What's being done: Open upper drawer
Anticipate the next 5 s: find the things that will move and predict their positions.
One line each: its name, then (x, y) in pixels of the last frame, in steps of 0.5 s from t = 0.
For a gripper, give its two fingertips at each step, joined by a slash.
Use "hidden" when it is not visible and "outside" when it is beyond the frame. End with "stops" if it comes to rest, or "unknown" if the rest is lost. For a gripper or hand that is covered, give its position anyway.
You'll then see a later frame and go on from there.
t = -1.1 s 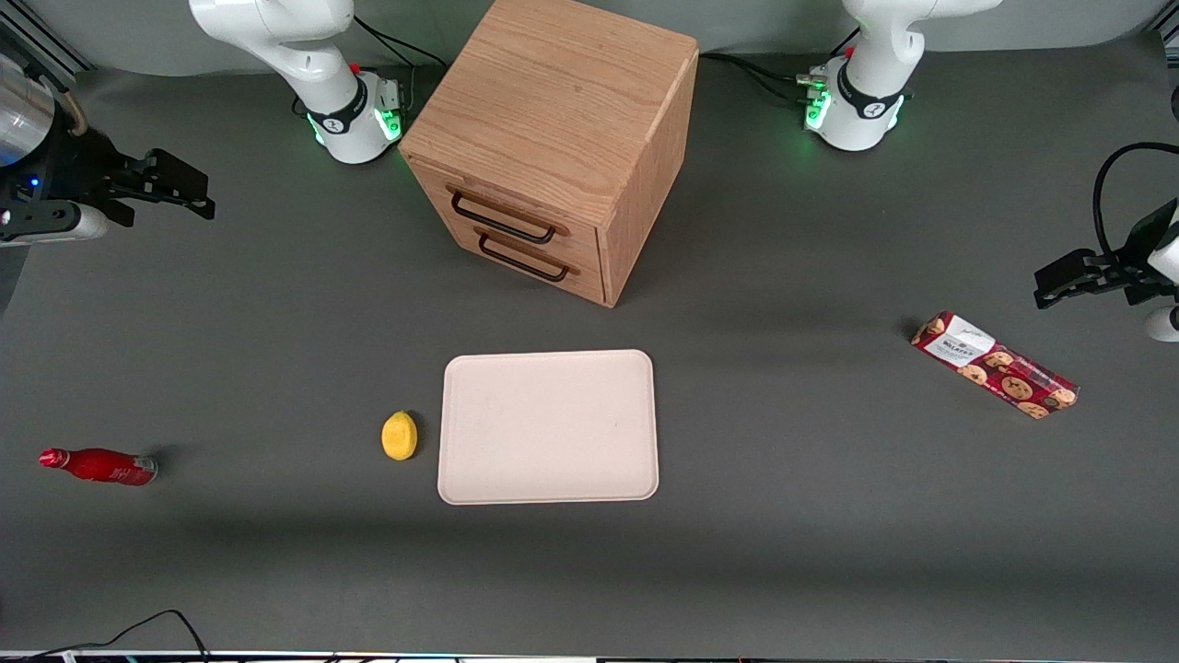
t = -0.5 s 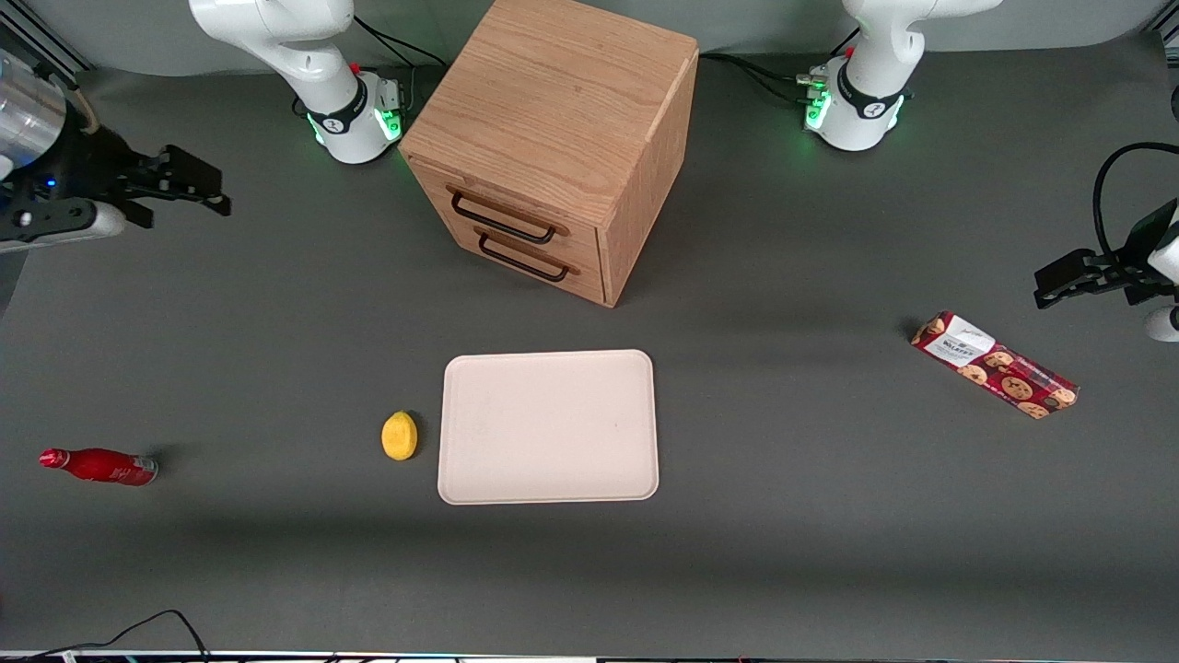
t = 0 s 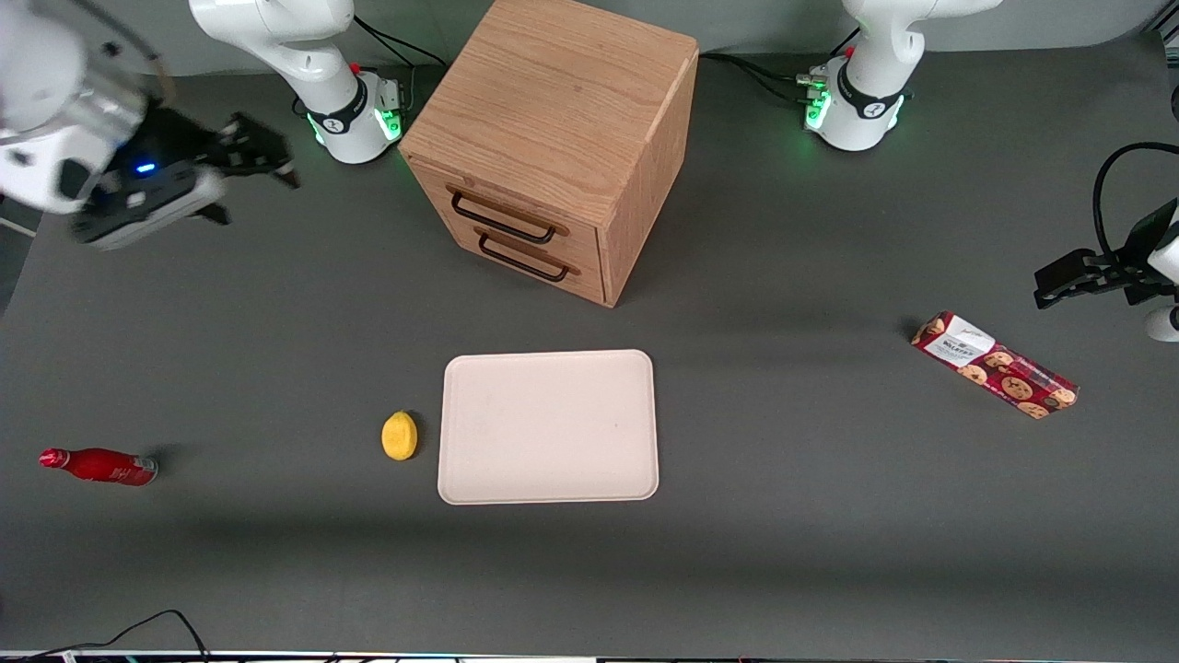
wooden upper drawer with black handle: (554, 127) (554, 127) (554, 127) (554, 127) (554, 127) (554, 127) (549, 138) (540, 156) (517, 197) (493, 241) (473, 276)
gripper: (228, 218)/(293, 185) (344, 203)/(401, 159) (454, 275)/(495, 228) (468, 278)/(502, 230) (470, 269)/(503, 223) (471, 263)/(503, 217) (469, 271)/(500, 225) (449, 296)/(480, 250) (420, 336)/(452, 289) (396, 382)/(428, 334) (361, 419)/(392, 369)

